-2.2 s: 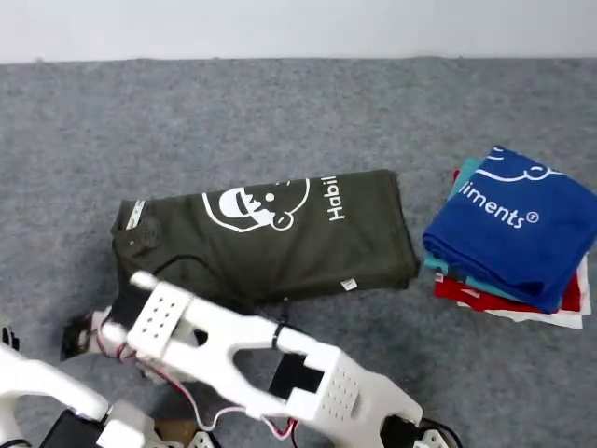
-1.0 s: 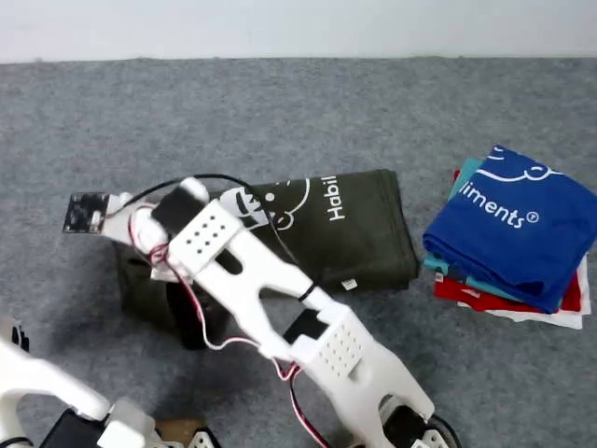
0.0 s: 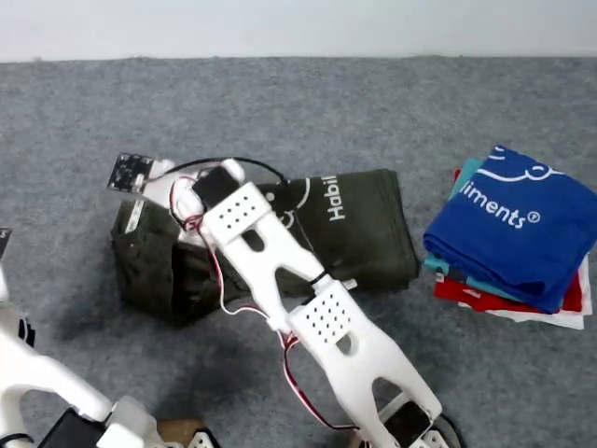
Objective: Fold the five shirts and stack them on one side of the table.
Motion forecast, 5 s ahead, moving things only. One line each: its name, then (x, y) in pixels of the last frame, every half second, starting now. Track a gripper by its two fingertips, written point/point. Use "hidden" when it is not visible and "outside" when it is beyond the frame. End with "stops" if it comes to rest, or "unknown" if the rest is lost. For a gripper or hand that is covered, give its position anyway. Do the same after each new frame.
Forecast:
left gripper: (12, 357)/(27, 355) (17, 358)/(33, 357) (23, 361)/(39, 359) (23, 362)/(40, 360) (23, 362)/(40, 360) (22, 361)/(38, 359) (21, 360)/(37, 358) (21, 359)/(36, 357) (21, 359)/(36, 357) (17, 358)/(33, 356) (14, 357)/(30, 355)
right gripper: (214, 245)/(219, 240) (184, 278)/(195, 264) (169, 293)/(180, 280) (171, 278)/(177, 271) (178, 257)/(183, 250) (187, 258)/(194, 249) (196, 258)/(204, 249) (183, 275)/(190, 265) (208, 265)/(215, 258) (227, 252)/(233, 246) (239, 247)/(246, 241)

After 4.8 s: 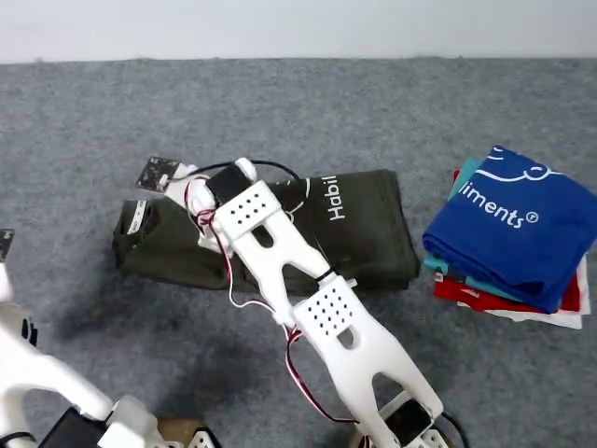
dark olive green T-shirt: (268, 236) (268, 236) (268, 236) (268, 236) (268, 236) (268, 236) (265, 235) (250, 232) (229, 229) (191, 231) (189, 236)
left gripper: (14, 357)/(30, 355) outside outside (14, 329)/(33, 328) (45, 308)/(65, 307) (51, 306)/(71, 304) (47, 308)/(66, 306) (23, 318)/(41, 316) (4, 326)/(21, 324) outside outside
right gripper: (225, 253)/(231, 246) (260, 238)/(267, 233) (303, 232)/(312, 227) (378, 256)/(391, 251) (399, 246)/(422, 240) (380, 238)/(408, 233) (364, 235)/(390, 230) (329, 228)/(344, 224) (281, 229)/(287, 224) (197, 253)/(202, 247) (178, 258)/(183, 252)

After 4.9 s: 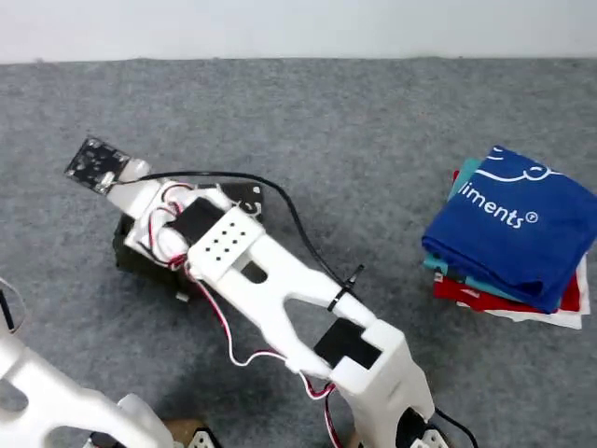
right gripper: (170, 259)/(175, 252) (209, 257)/(215, 251) (198, 253)/(204, 246) (163, 270)/(168, 263) (150, 288)/(154, 280) (151, 268)/(156, 260) (154, 265)/(159, 257) (157, 278)/(163, 271) (169, 272)/(175, 264) (189, 250)/(200, 242) (202, 256)/(224, 242)

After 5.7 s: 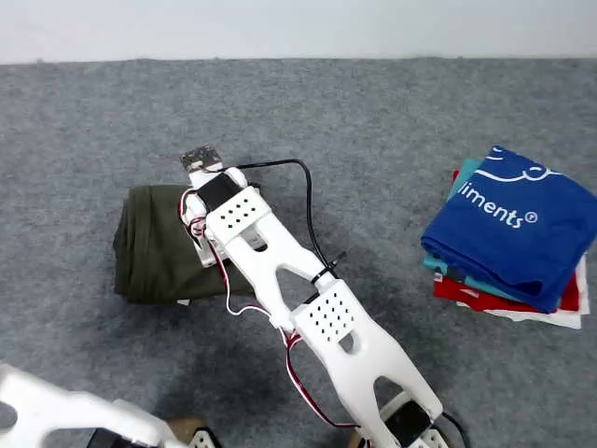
dark olive green T-shirt: (190, 242) (233, 252) (275, 263) (303, 263) (309, 248) (310, 245) (309, 245) (308, 246) (307, 251) (305, 263) (305, 263)
right gripper: (221, 264)/(257, 242) (270, 261)/(294, 245) (319, 258)/(331, 248) (350, 246)/(357, 239) (356, 221)/(366, 211) (341, 239)/(351, 231) (305, 269)/(313, 262) (287, 279)/(294, 273) (307, 260)/(314, 254) (292, 281)/(299, 274) (308, 271)/(318, 266)

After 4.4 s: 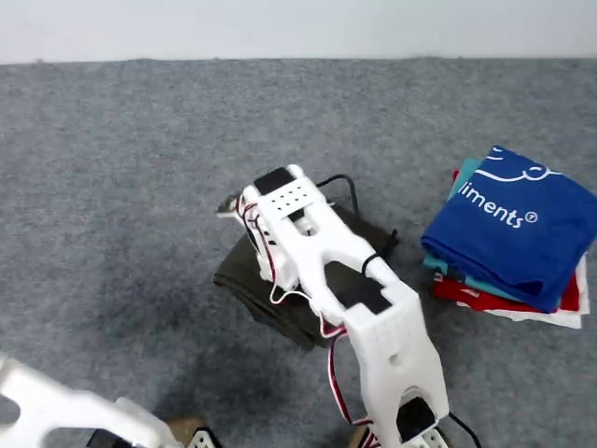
dark olive green T-shirt: (305, 263) (305, 263) (305, 263) (305, 263) (305, 263) (305, 262) (313, 253) (360, 223) (407, 193) (475, 185) (499, 204)
right gripper: (287, 283)/(295, 276) (310, 272)/(318, 266) (302, 269)/(320, 267) (307, 253)/(336, 261) (316, 243)/(353, 259) (311, 250)/(341, 265) (325, 246)/(334, 251) (366, 228)/(375, 230) (408, 209)/(417, 209) (474, 208)/(484, 209) (515, 224)/(525, 225)

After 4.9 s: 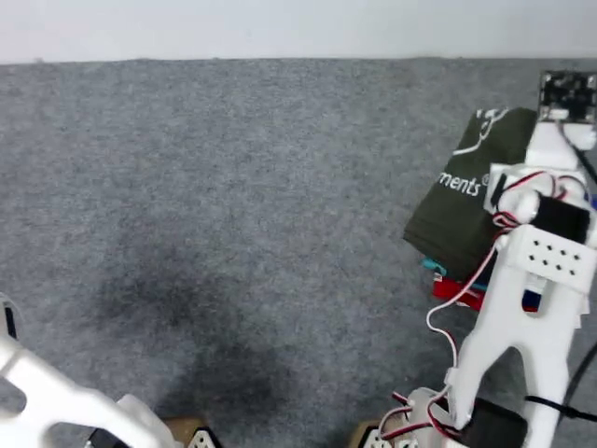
dark olive green T-shirt: (496, 202) (508, 212) (507, 214) (505, 216) (504, 217) (502, 218) (505, 217) (506, 217) (504, 219) (503, 221) (501, 224)
right gripper: (509, 221)/(519, 222) (540, 235)/(549, 236) (525, 253)/(542, 255) (518, 250)/(535, 251) (513, 241)/(527, 241) (508, 232)/(519, 232) (535, 244)/(545, 245) (546, 254)/(556, 255) (524, 257)/(534, 257) (509, 265)/(520, 264) (475, 281)/(485, 279)

